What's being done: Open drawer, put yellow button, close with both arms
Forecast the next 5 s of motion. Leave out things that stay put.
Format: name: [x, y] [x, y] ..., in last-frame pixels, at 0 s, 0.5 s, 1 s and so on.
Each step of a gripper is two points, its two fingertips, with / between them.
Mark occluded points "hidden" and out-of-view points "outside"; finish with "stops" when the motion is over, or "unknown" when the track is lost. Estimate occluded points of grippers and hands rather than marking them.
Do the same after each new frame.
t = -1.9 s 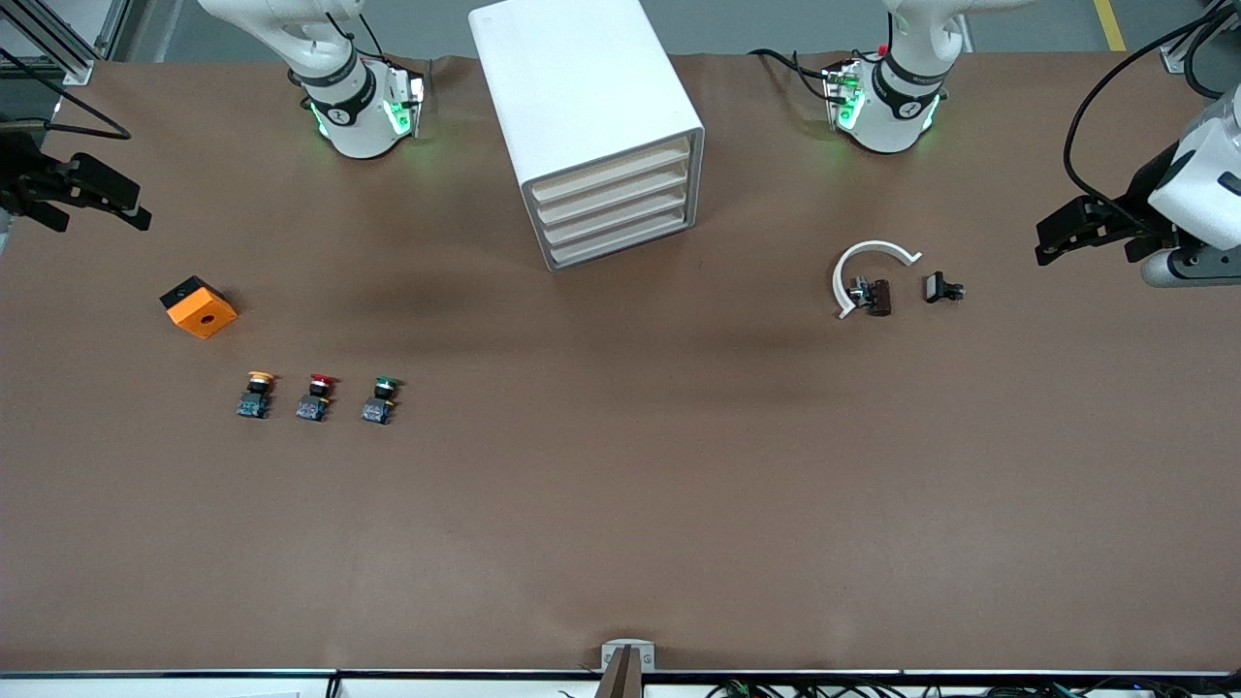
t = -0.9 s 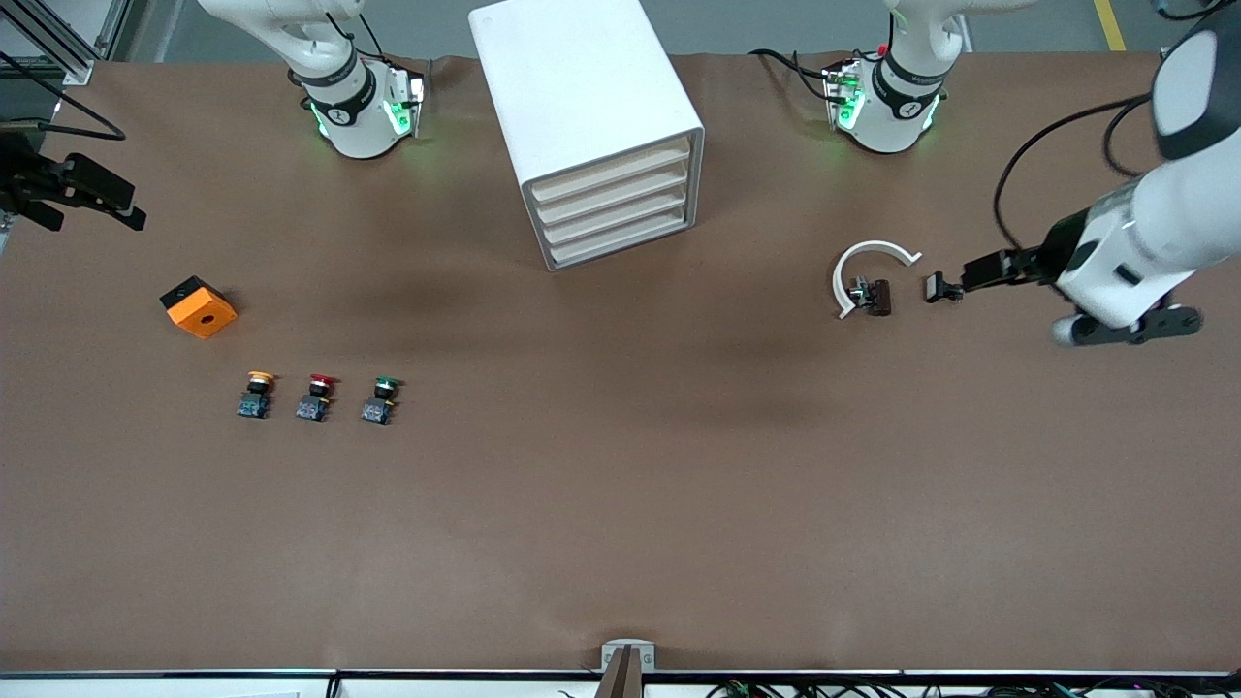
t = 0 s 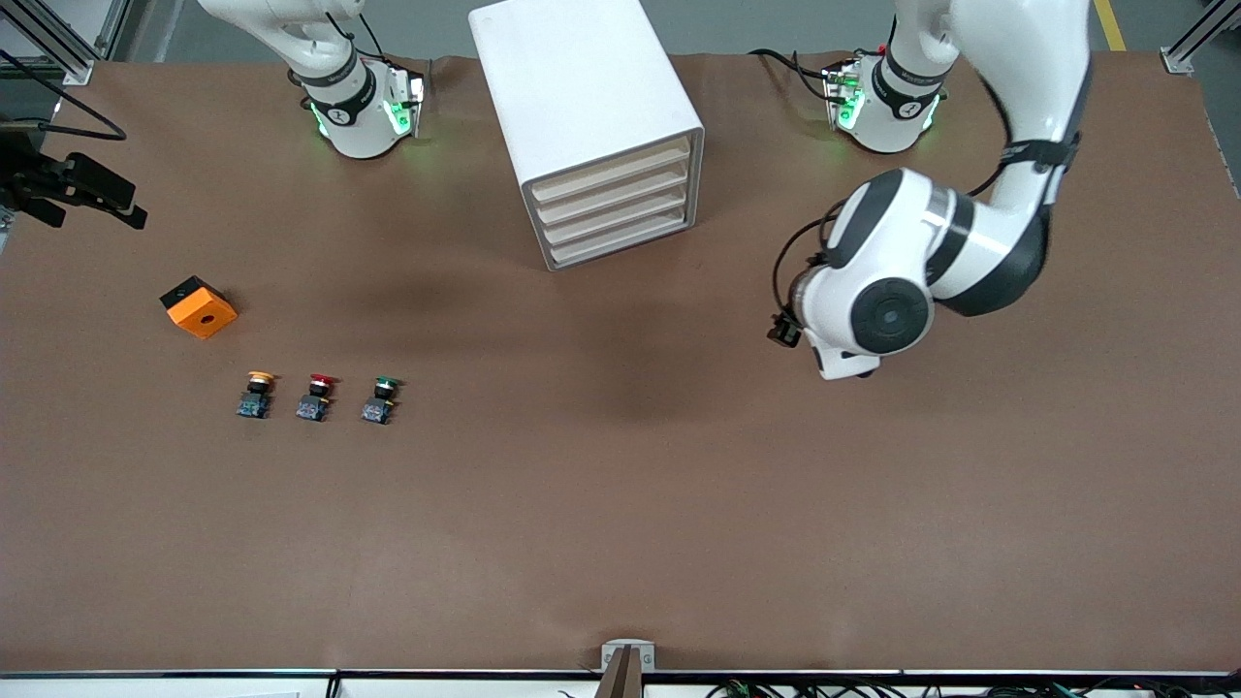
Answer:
yellow push button: [256, 394] [256, 394] [256, 394] [256, 394] [256, 394] [256, 394] [256, 394] [257, 393] [259, 392] [266, 387] [307, 357]
white drawer: [593, 112] [593, 112] [593, 112] [593, 112] [593, 112] [593, 112] [593, 112] [600, 131] [609, 153] [617, 174] [621, 185]
robot's left gripper: [779, 316]/[811, 264] [727, 295]/[737, 240] [698, 275]/[703, 221] [679, 260]/[683, 208] [651, 246]/[646, 208] [635, 221]/[629, 192] [627, 197]/[622, 174] [620, 181]/[617, 169] [621, 180]/[620, 174] [656, 241]/[655, 235] [672, 272]/[666, 248]
robot's right gripper: [65, 220]/[140, 222] [62, 221]/[139, 220] [78, 243]/[152, 242] [76, 303]/[142, 307] [121, 351]/[179, 357] [175, 389]/[228, 396] [202, 405]/[251, 412] [225, 404]/[272, 414] [232, 403]/[275, 411] [248, 397]/[268, 401] [256, 373]/[276, 380]

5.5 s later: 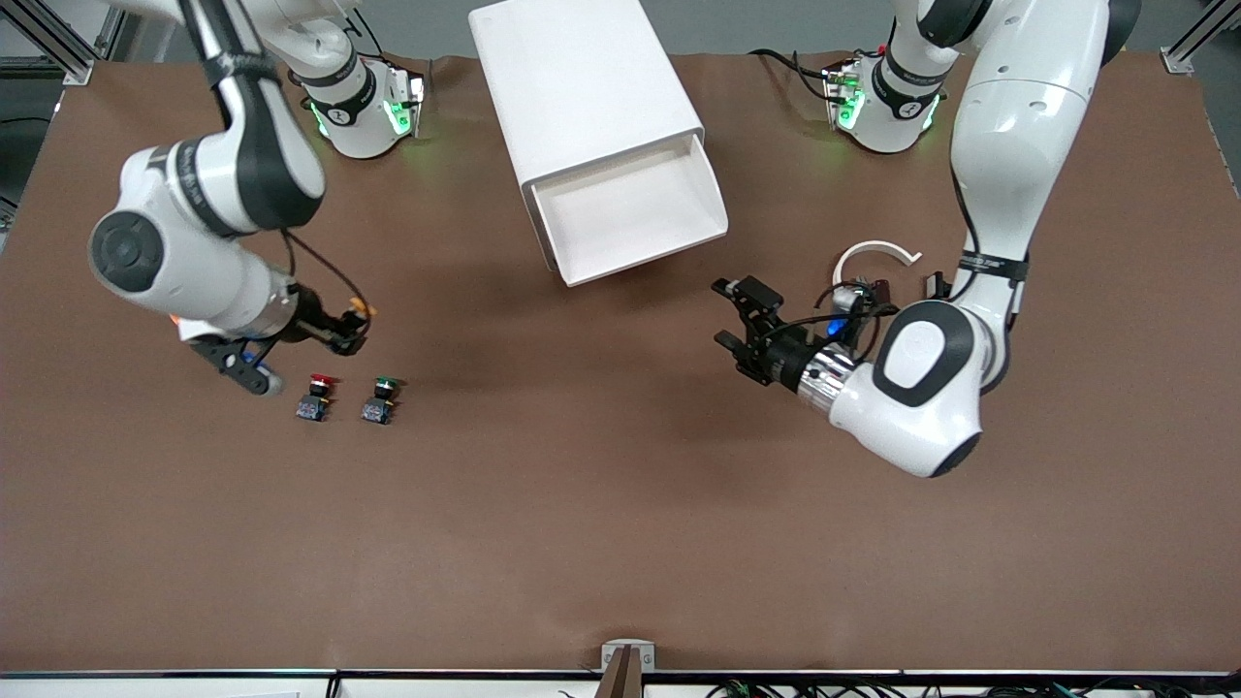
yellow push button: [351, 326] [461, 280] [571, 234] [636, 216] [663, 199] [672, 194] [668, 202] [665, 210] [663, 213] [663, 213] hidden
white drawer: [624, 196] [624, 196] [624, 196] [624, 196] [624, 196] [624, 196] [624, 196] [624, 196] [624, 196] [624, 196] [614, 167]
robot's left gripper: [718, 333]/[716, 285] [793, 381]/[793, 321] [892, 404]/[897, 332] [964, 388]/[993, 326] [978, 350]/[1034, 312] [915, 312]/[982, 289] [850, 294]/[915, 279] [807, 299]/[869, 286] [726, 298]/[783, 282] [673, 298]/[727, 283] [631, 262]/[684, 247]
robot's right gripper: [342, 327]/[361, 340] [458, 274]/[478, 289] [565, 224]/[584, 239] [614, 227]/[634, 242] [646, 197]/[664, 212] [649, 194]/[667, 209] [650, 207]/[669, 221] [638, 197]/[682, 229] [565, 219]/[624, 245] [411, 270]/[481, 284] [216, 289]/[292, 293]

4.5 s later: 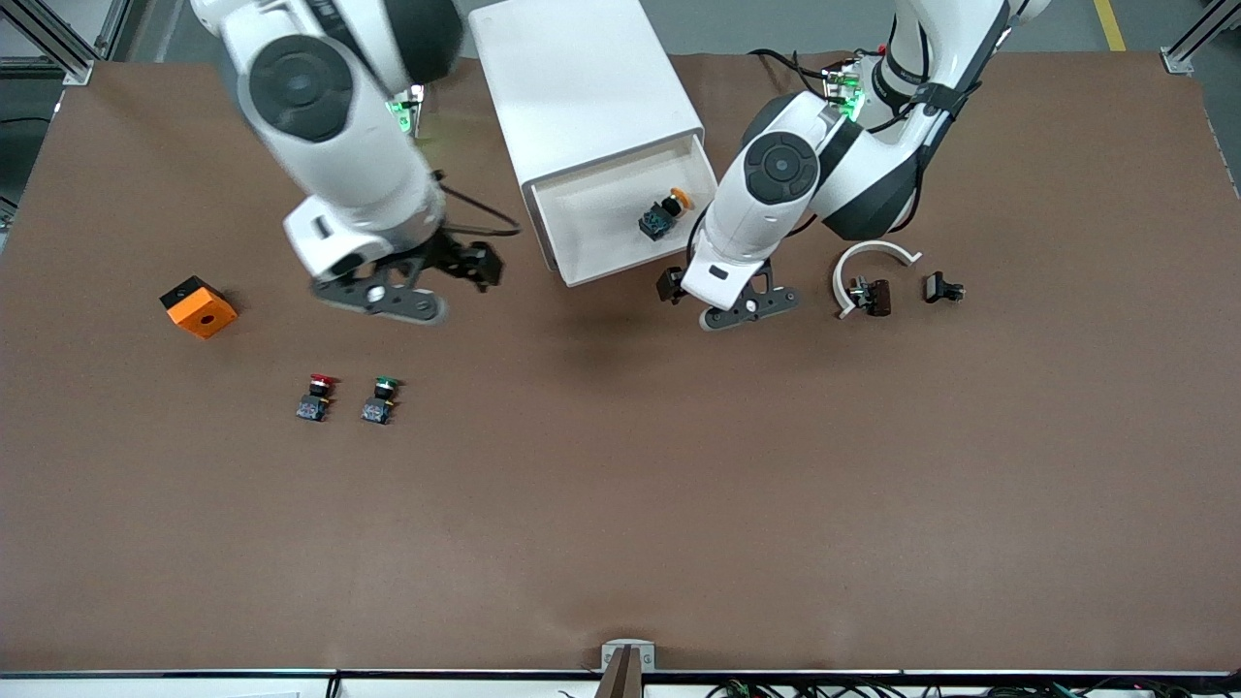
white drawer: [624, 196] [614, 167] [603, 138] [596, 120] stops
robot's left gripper: [673, 298]/[727, 283] [631, 262]/[684, 247] [603, 225]/[655, 210] [593, 200]/[642, 181] [597, 209]/[644, 186] [683, 294]/[731, 265] [784, 327]/[835, 291] [866, 318]/[923, 281] [951, 294]/[1021, 264] [1031, 245]/[1113, 227] [1071, 203]/[1158, 194]
robot's right gripper: [412, 270]/[482, 284] [217, 289]/[292, 293] [105, 286]/[180, 291] [95, 276]/[170, 283] [94, 274]/[170, 280] [74, 259]/[152, 266] [29, 250]/[112, 257] [52, 244]/[131, 250] [57, 219]/[132, 225] stops

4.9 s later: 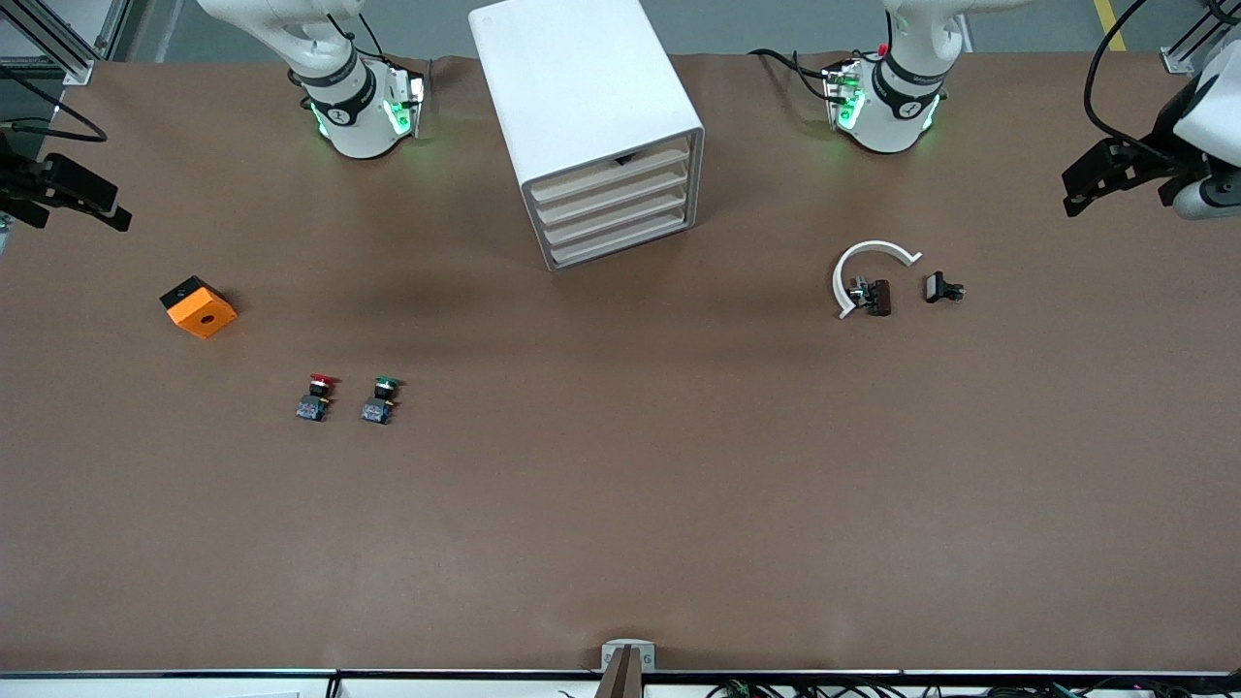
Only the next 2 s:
robot's left gripper: [1070, 210]/[1158, 200] [1053, 201]/[1137, 195] [1047, 214]/[1129, 209] stops

